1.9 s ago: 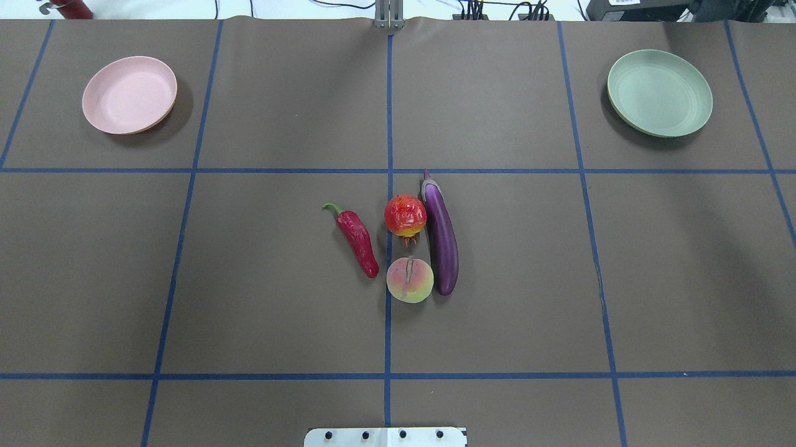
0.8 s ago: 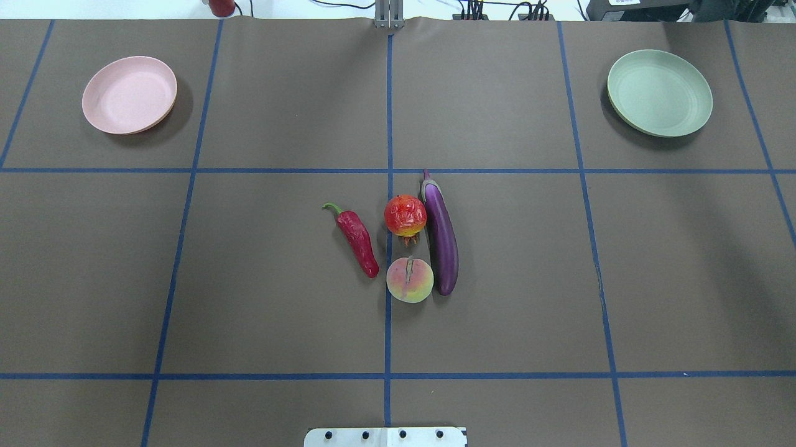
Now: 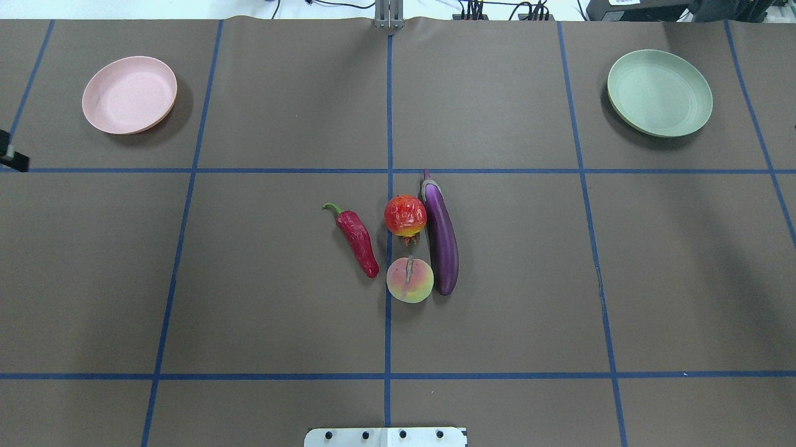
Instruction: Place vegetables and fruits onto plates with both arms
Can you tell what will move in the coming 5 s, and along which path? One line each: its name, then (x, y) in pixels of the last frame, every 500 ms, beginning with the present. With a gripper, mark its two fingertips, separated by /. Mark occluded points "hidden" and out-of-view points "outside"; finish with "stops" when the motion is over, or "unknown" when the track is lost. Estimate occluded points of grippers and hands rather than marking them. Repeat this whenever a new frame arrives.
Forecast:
red chili pepper: (356, 240) (356, 240) (356, 240) (356, 240) (356, 240) (368, 218) (309, 168) (239, 125) (153, 116) (130, 99) (126, 90)
robot's left gripper: (19, 186)/(73, 169) (219, 215)/(269, 190) (303, 224)/(346, 200) (328, 237)/(368, 214) (343, 237)/(376, 218) (356, 214)/(371, 204) (334, 151)/(350, 139) (222, 119)/(240, 109) (138, 110)/(156, 105) (121, 90)/(138, 86) (108, 75)/(126, 71)
robot's right gripper: outside (783, 147)/outside (743, 172)/(786, 173) (715, 179)/(757, 181) (707, 181)/(749, 184) (696, 189)/(738, 190) (660, 190)/(703, 190) (555, 202)/(601, 205) (477, 241)/(523, 250) (427, 243)/(473, 255) (398, 229)/(443, 242)

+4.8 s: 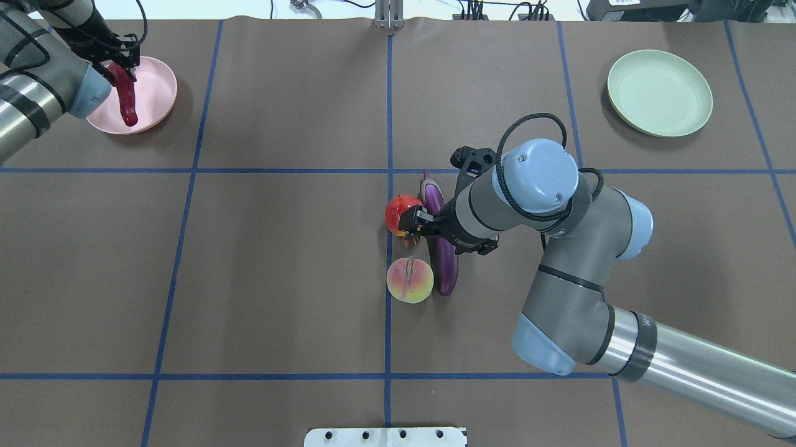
red pomegranate: (405, 217) (405, 217) (405, 217) (405, 217) (413, 205) (444, 162) (514, 119) (614, 76) (657, 71) (669, 77) (660, 89)
robot's left gripper: (116, 84)/(133, 79) (103, 70)/(125, 65) (92, 66)/(136, 56) (94, 67)/(137, 55) (110, 62)/(152, 48) (193, 79)/(233, 57) (321, 141)/(358, 114) (388, 192)/(426, 167) (415, 210)/(455, 189) (419, 221)/(459, 203) (420, 226)/(457, 210)
robot's right gripper: (409, 236)/(455, 250) (395, 222)/(439, 236) (388, 210)/(432, 223) (386, 205)/(427, 217) (391, 204)/(425, 215) (411, 164)/(444, 177) (507, 94)/(540, 108) (604, 61)/(637, 71) (653, 59)/(688, 65) (655, 65)/(691, 71) (655, 50)/(701, 55)

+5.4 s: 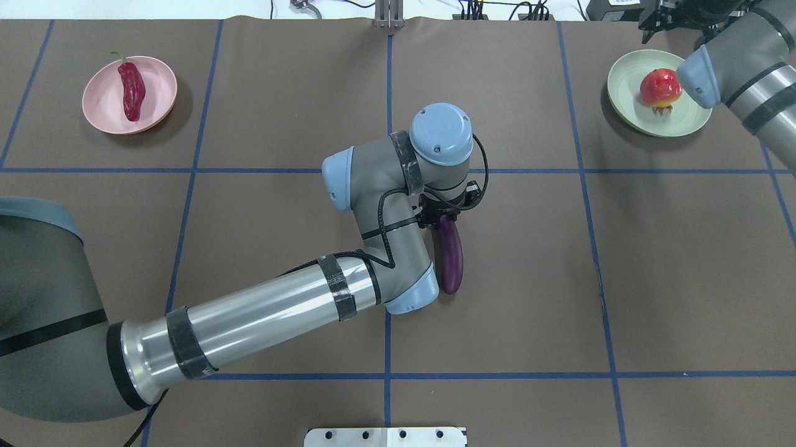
purple eggplant: (448, 235) (450, 199) (402, 138) (259, 52) (142, 36) (123, 50) (148, 75) stops
yellow-pink peach: hidden (409, 279) (409, 279) (409, 279) (409, 279) (409, 279) (407, 279) (407, 279) (407, 280) (402, 288) (387, 294)
robot's left gripper: (435, 223)/(452, 216) (436, 180)/(452, 171) (382, 92)/(399, 82) (249, 40)/(265, 33) (126, 27)/(143, 23) (112, 41)/(128, 37) (120, 55)/(150, 47) (122, 63)/(164, 51) (128, 68)/(169, 55) (129, 67)/(170, 54) (134, 67)/(175, 53)
robot's right gripper: (644, 43)/(691, 50) (592, 96)/(637, 109) (518, 154)/(563, 172) (444, 204)/(490, 223) (406, 238)/(453, 257) (387, 250)/(433, 266) (379, 254)/(424, 269) (379, 247)/(425, 261) (381, 257)/(427, 270) (385, 263)/(431, 275) (390, 272)/(425, 280)

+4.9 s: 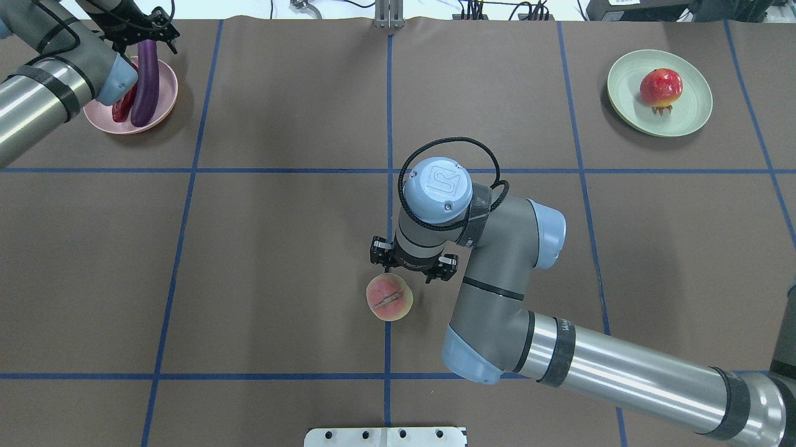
yellow-pink peach: (389, 297) (372, 282) (373, 285) (407, 280) (428, 277) (415, 282) (413, 282) (408, 283) (406, 285) (405, 286) (416, 261)
robot's left gripper: (134, 67)/(174, 53) (139, 68)/(179, 53) (142, 73)/(182, 58) (148, 79)/(187, 63) (151, 82)/(190, 65) (160, 89)/(198, 72) (162, 91)/(200, 74) (163, 91)/(201, 75) (165, 92)/(203, 75) (167, 92)/(205, 74) (170, 89)/(208, 71)
robot's right gripper: (388, 270)/(428, 279) (400, 280)/(408, 282) (382, 261)/(406, 268) (362, 245)/(409, 262) (362, 247)/(408, 264) (372, 235)/(419, 251) (373, 247)/(420, 262) (379, 256)/(426, 268) (381, 273)/(428, 284) (382, 285)/(428, 293) (392, 271)/(431, 279)

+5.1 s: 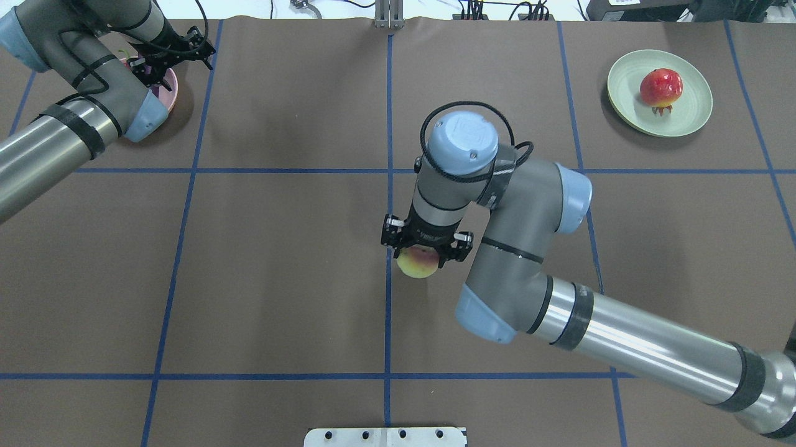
red pomegranate: (660, 89) hidden hidden hidden hidden hidden (695, 103) stops
yellow-pink peach: (418, 256) (501, 156) (589, 103) (631, 84) (644, 90) (641, 97) stops
robot's left gripper: (172, 88)/(210, 69) (180, 89)/(218, 70) (192, 98)/(229, 78) (195, 101)/(232, 80) (196, 101)/(232, 80) (197, 99)/(234, 79) (171, 110)/(210, 95) (83, 125)/(126, 120) (16, 135)/(61, 132) outside outside
robot's right gripper: (399, 256)/(438, 265) (484, 156)/(522, 160) (580, 96)/(618, 96) (612, 89)/(650, 88) (619, 95)/(665, 91) (621, 93)/(666, 89) (615, 81)/(661, 80) (656, 104)/(708, 105) (700, 139)/(753, 139) (753, 162)/outside outside

